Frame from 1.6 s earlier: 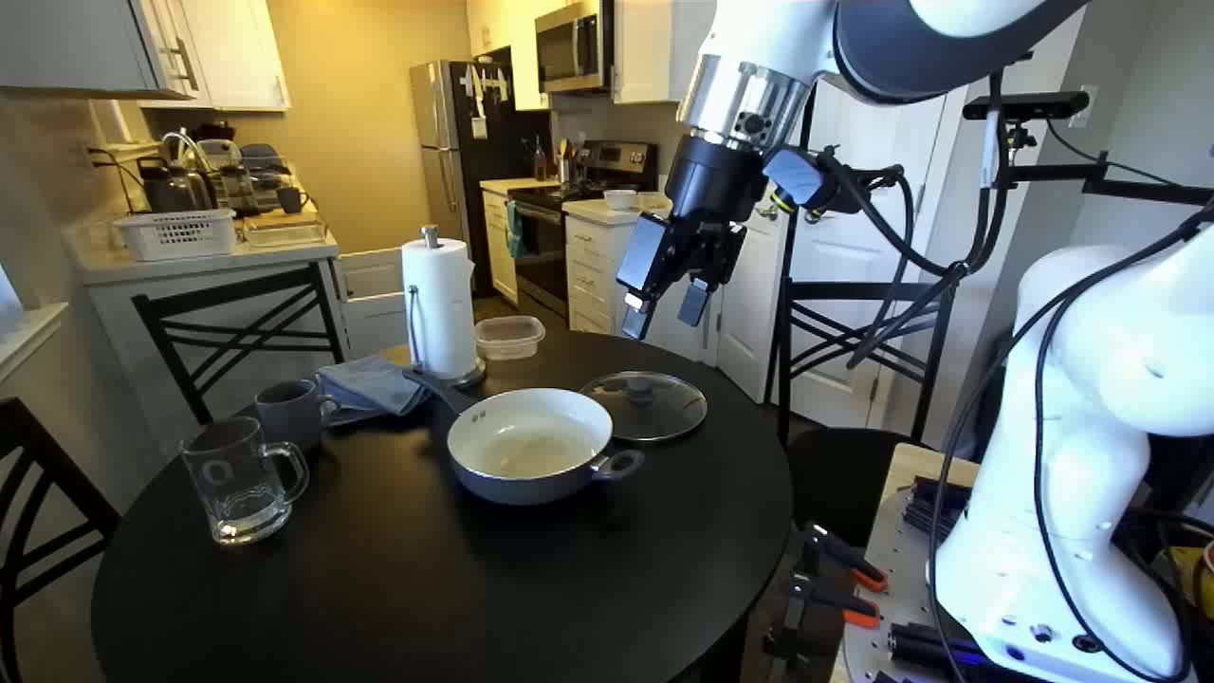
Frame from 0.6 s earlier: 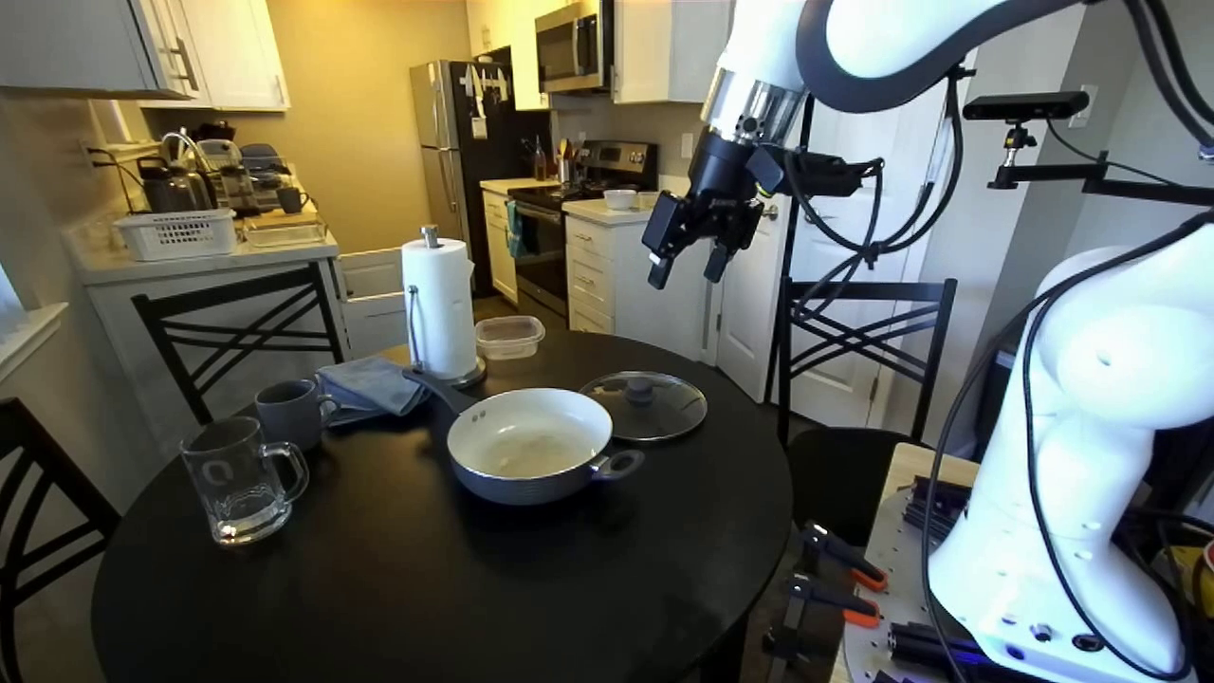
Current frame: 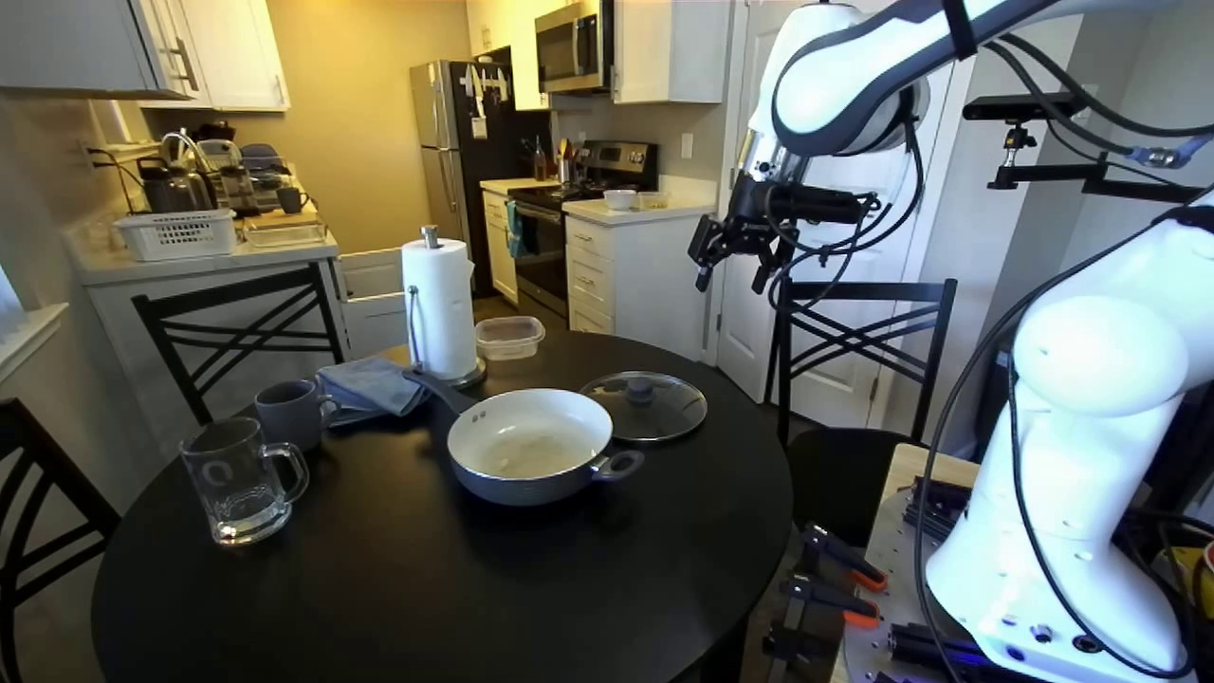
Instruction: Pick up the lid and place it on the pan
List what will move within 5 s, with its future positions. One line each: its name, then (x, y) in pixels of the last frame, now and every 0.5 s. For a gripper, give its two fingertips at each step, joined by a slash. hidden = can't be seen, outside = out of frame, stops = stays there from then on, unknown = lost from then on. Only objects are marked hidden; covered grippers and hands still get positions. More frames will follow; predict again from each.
gripper: (755, 291)/(703, 289) (748, 285)/(697, 282) (733, 276)/(688, 276) (703, 308)/(671, 318) (676, 328)/(645, 343) (670, 346)/(638, 362) (656, 361)/(621, 375) (663, 374)/(628, 385) (667, 379)/(629, 387) (662, 375)/(624, 383) (656, 383)/(619, 391)

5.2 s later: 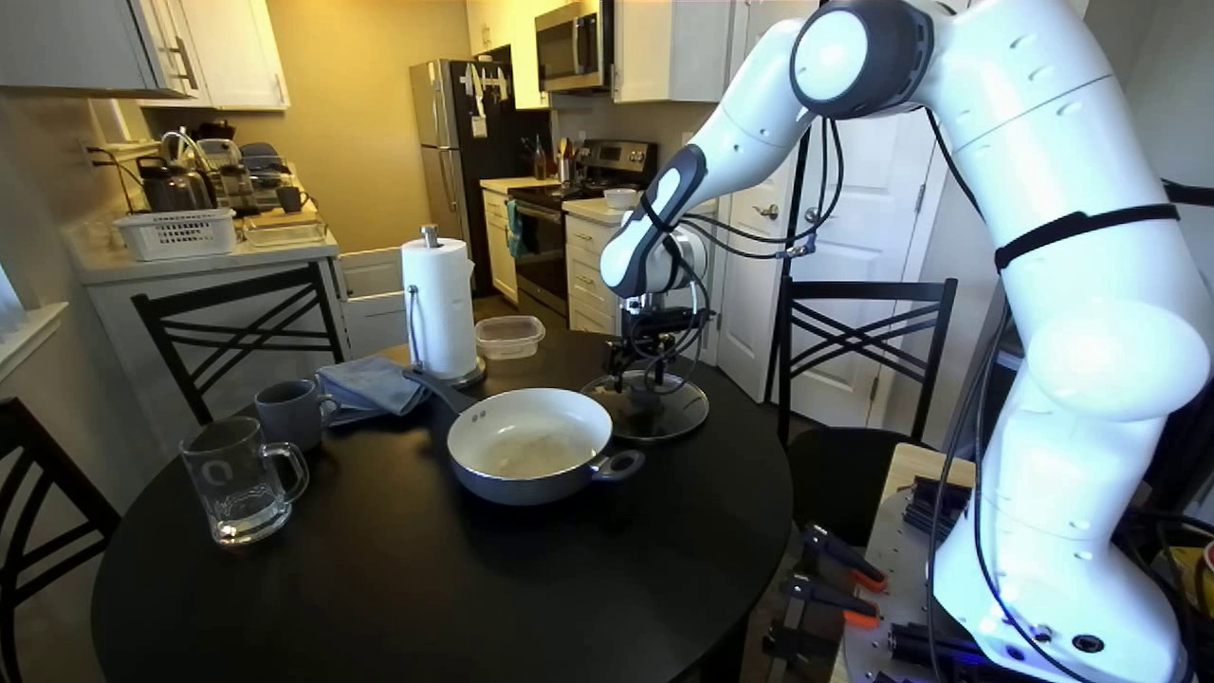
glass lid: (643, 404) (643, 404) (643, 404) (649, 385) (638, 345) (603, 332) (562, 344) (540, 373) (540, 393) (545, 413) (536, 413)
gripper: (658, 384)/(620, 392) (659, 385)/(627, 392) (654, 387)/(631, 391) (660, 374)/(638, 380) (655, 321)/(632, 328) (610, 301)/(588, 309) (574, 322)/(552, 331) (548, 348)/(529, 361) (548, 367)/(530, 383) (554, 387)/(537, 405) (546, 384)/(528, 400)

